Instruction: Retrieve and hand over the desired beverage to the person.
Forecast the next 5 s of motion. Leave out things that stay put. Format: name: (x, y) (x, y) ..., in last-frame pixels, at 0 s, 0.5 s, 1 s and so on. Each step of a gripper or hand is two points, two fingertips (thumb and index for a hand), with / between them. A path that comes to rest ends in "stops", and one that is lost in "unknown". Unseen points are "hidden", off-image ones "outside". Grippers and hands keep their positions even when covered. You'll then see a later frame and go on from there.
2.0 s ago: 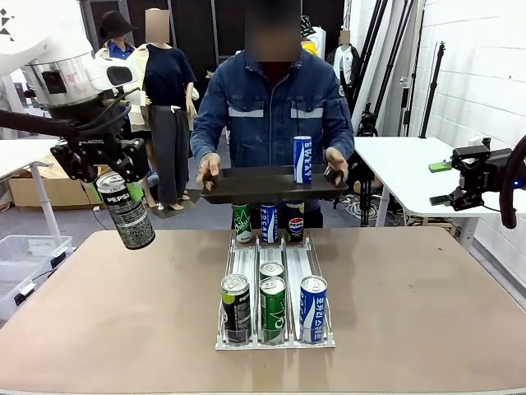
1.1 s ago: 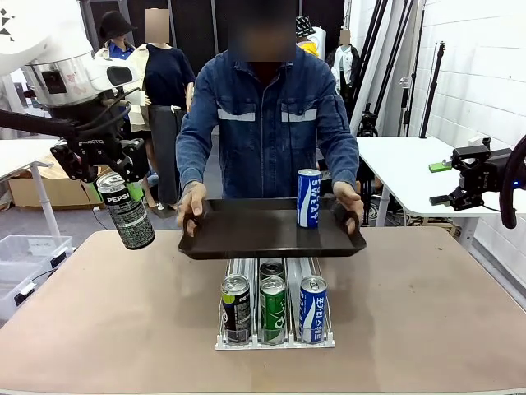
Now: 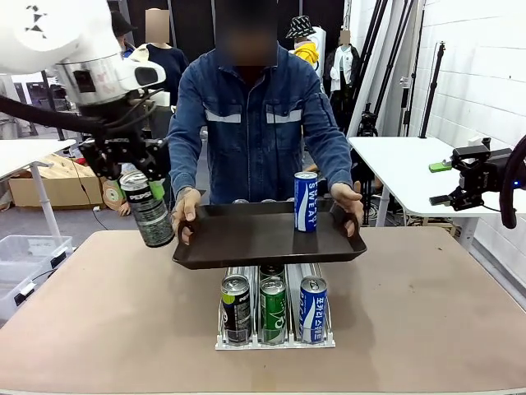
black Pepsi can: (147, 209) (180, 193) (210, 193) (222, 203) (229, 210) (229, 213) stops
hand on the left: (191, 218)/(174, 233) (186, 219)/(174, 234) (178, 223)/(175, 235) (178, 225)/(175, 236) (178, 225)/(175, 236) (178, 225)/(175, 236) (178, 225)/(175, 236) (180, 229)/(177, 239) (181, 225)/(176, 235) stops
hand on the right: (360, 197)/(362, 216) (362, 199)/(362, 219) (366, 205)/(364, 223) stops
robot's left gripper: (159, 196)/(129, 195) (192, 181)/(164, 179) (220, 183)/(194, 179) (235, 195)/(211, 191) (240, 205)/(216, 200) (241, 207)/(217, 203) (240, 206)/(215, 202) (246, 189)/(212, 184) (244, 186)/(208, 180) stops

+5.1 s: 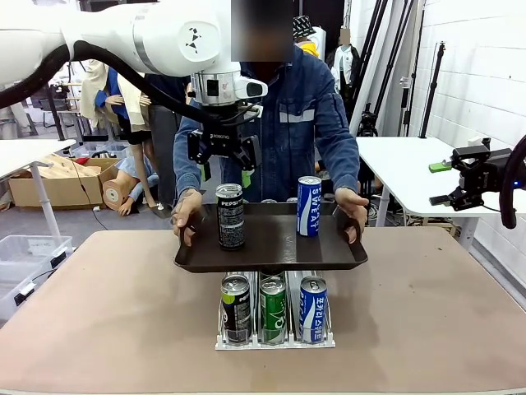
black Pepsi can: (230, 216) (232, 205) (235, 193) (241, 173) (254, 139) (300, 131) (364, 132) (398, 142) (419, 149) (431, 152) (435, 154)
blue Pocari Sweat can: (308, 207) (309, 196) (309, 186) (310, 168) (312, 138) (334, 128) (366, 127) (384, 136) (397, 142) (407, 146) (411, 147)
dark brown serving tray: (270, 238) (272, 226) (273, 214) (277, 194) (286, 160) (317, 149) (367, 146) (394, 153) (409, 158) (418, 161) (421, 162)
hand on the left: (181, 225)/(176, 235) (184, 213)/(179, 223) (187, 202)/(182, 212) (195, 184)/(192, 193) (210, 155)/(212, 162) (271, 135)/(270, 154) (350, 140)/(348, 155) (392, 149)/(393, 164) (417, 156)/(420, 170) (429, 160)/(433, 174) (387, 182)/(387, 193)
hand on the right: (367, 202)/(365, 221) (366, 191)/(364, 210) (365, 179)/(363, 199) (362, 161)/(360, 181) (355, 132)/(353, 151) (366, 121)/(363, 136) (380, 118)/(378, 130) (389, 128)/(388, 137) outside outside outside
robot's left gripper: (245, 186)/(209, 180) (244, 182)/(207, 177) (221, 140)/(185, 146) (180, 110)/(148, 130) (141, 111)/(116, 139) (117, 133)/(103, 165) (86, 154)/(84, 189) (83, 160)/(84, 194) stops

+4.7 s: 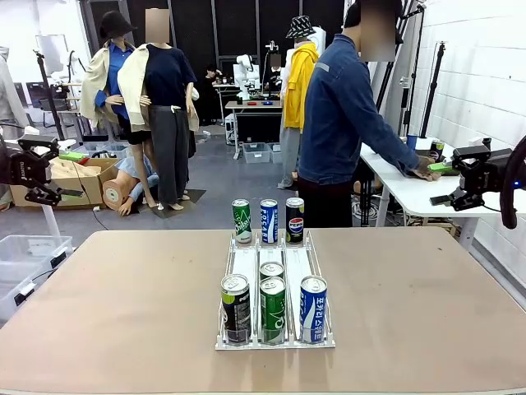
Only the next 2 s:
hand on the left: (434, 162)/(438, 176) (356, 196)/(353, 204) (325, 208)/(320, 215) stops

